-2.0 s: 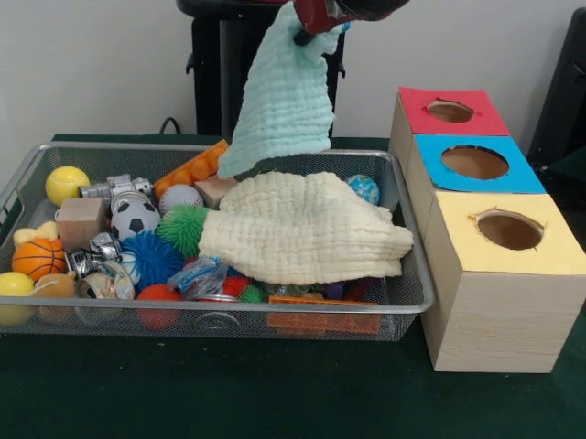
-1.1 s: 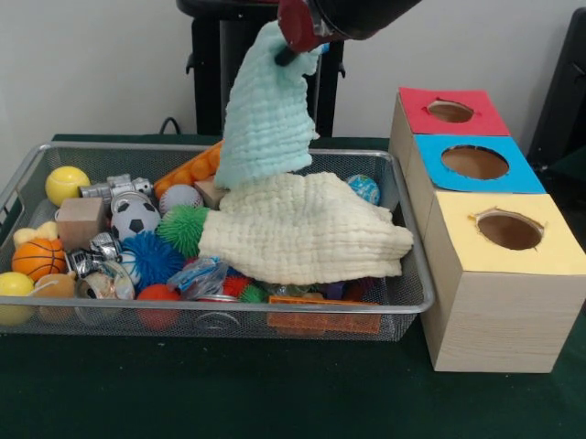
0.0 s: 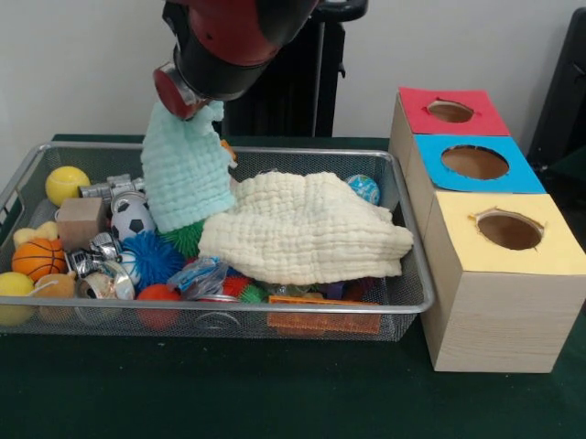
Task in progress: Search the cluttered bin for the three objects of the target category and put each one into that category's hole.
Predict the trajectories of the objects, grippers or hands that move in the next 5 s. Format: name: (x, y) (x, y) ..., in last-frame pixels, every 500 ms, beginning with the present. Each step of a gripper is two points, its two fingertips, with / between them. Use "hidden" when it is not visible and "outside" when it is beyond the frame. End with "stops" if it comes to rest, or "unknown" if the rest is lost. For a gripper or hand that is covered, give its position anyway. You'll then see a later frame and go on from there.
mint green cloth: (187, 164) (167, 165) (146, 163) (131, 163) (123, 163) (119, 163) (106, 193) (93, 210) stops
gripper: (189, 118)/(189, 118) (155, 116)/(155, 116) (130, 117)/(130, 117) (114, 117)/(114, 117) (105, 116)/(105, 116) (103, 116)/(103, 116) (106, 102)/(87, 127) (108, 102)/(88, 128) (173, 122)/(155, 150) (221, 135)/(202, 163) (253, 166)/(231, 192)

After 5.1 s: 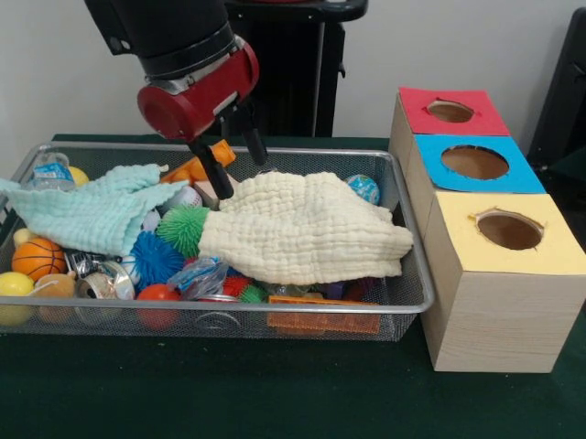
cream cloth: (304, 230) (304, 230) (304, 230) (304, 230) (304, 230) (304, 230) (300, 227) (301, 220) (299, 217) (260, 195) (208, 166)
gripper: (257, 170)/(233, 195) (289, 172)/(268, 196) (345, 174)/(332, 198) (355, 193)/(346, 214) (340, 195)/(333, 215) (329, 209)/(320, 228) (283, 224)/(275, 235) (283, 226)/(283, 226) (281, 219)/(281, 219) (227, 154)/(227, 154) (175, 96)/(175, 96)

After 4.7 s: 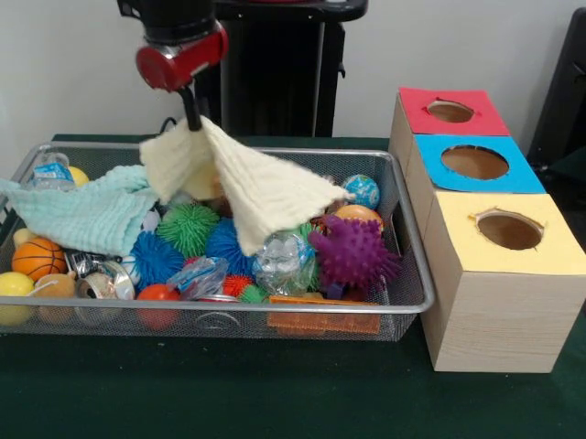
cream cloth: (235, 180) (190, 157) (188, 155) (159, 151) (123, 156) (120, 170) (133, 195) (136, 207) stops
purple spiky toy: (353, 252) (370, 271) stops
gripper: (200, 126)/(200, 126) (172, 91)/(172, 91) (168, 90)/(168, 90) (132, 87)/(132, 87) (89, 97)/(89, 97) (118, 119)/(118, 119) (149, 117)/(130, 133) (165, 116)/(146, 133) (216, 119)/(198, 137) (255, 134)/(239, 154) (269, 148)/(255, 168)

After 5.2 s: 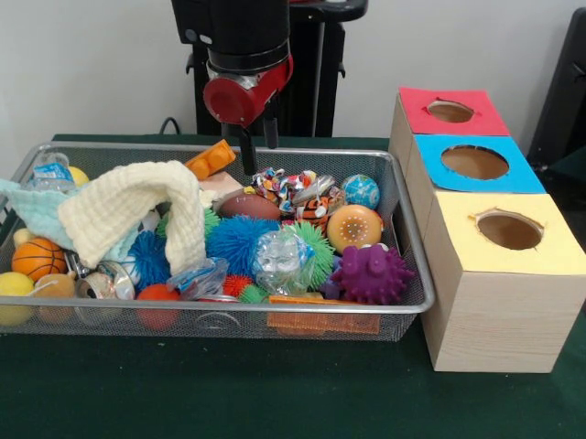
gripper: (271, 151)/(258, 171) (281, 159)/(268, 179) (277, 168)/(264, 188) (288, 175)/(277, 196) (283, 175)/(273, 196) (280, 161)/(270, 182) (277, 157)/(267, 179) (277, 157)/(267, 178) (278, 157)/(268, 178) (292, 158)/(280, 180) (295, 152)/(282, 174)

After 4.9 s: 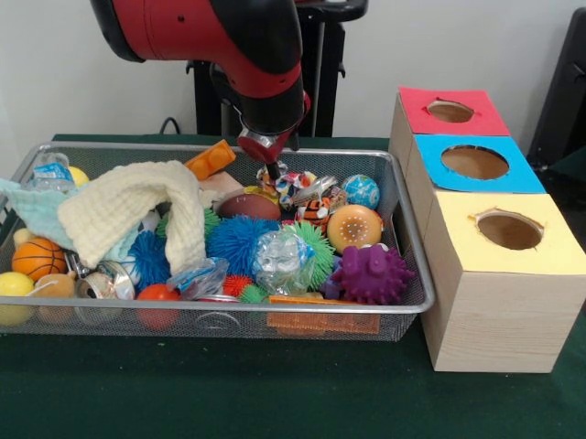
gripper: (294, 153)/(281, 175) (295, 152)/(282, 174) (288, 183)/(275, 203) (284, 192)/(270, 211) (285, 192)/(271, 211) (298, 176)/(285, 196) (310, 148)/(301, 166) (303, 155)/(303, 155) (305, 155)/(305, 155) (300, 178)/(300, 178) (318, 152)/(318, 152)

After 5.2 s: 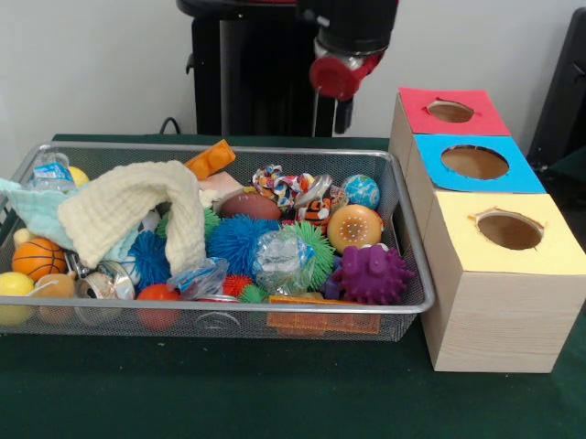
multicoloured scrunchie: (280, 186) (280, 186) (280, 186) (280, 186) (281, 186) (282, 186) (285, 184) (286, 183) (289, 183) (299, 181) (311, 176)
gripper: (344, 130)/(344, 130) (382, 91)/(382, 91) (330, 104)/(330, 104) (276, 139)/(276, 139) (257, 166)/(257, 166) (265, 172)/(264, 173) (278, 172)/(262, 188) (276, 172)/(259, 189) (273, 180)/(268, 185) (279, 190)/(279, 190) (297, 177)/(297, 177)

